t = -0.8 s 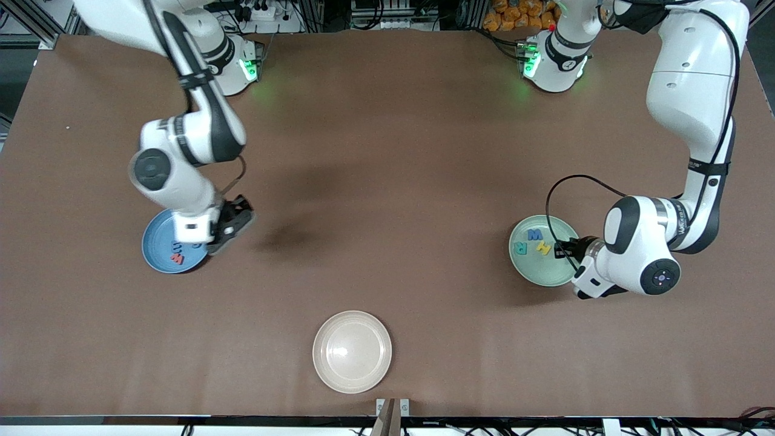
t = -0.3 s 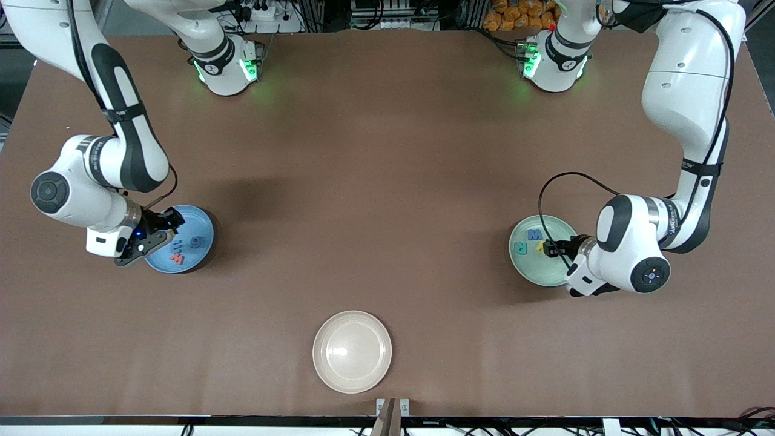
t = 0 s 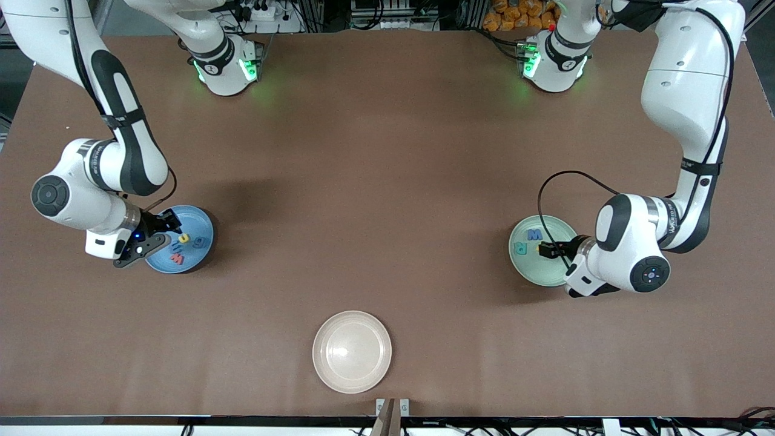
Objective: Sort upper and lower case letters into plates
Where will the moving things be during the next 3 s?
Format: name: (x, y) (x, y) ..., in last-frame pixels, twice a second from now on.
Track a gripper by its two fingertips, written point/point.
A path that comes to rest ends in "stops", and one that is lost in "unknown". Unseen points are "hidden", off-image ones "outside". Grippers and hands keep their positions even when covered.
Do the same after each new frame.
robot's left gripper: (544, 246)/(576, 240) (545, 255)/(581, 251) (576, 259)/(621, 257) (603, 225)/(655, 222) (613, 181)/(664, 179) (616, 163)/(669, 162) (637, 162)/(691, 162)
robot's right gripper: (162, 241)/(179, 231) (153, 244)/(184, 231) (147, 242)/(180, 234) (136, 219)/(172, 212) (77, 192)/(121, 186) (37, 163)/(86, 161) (30, 158)/(81, 156)

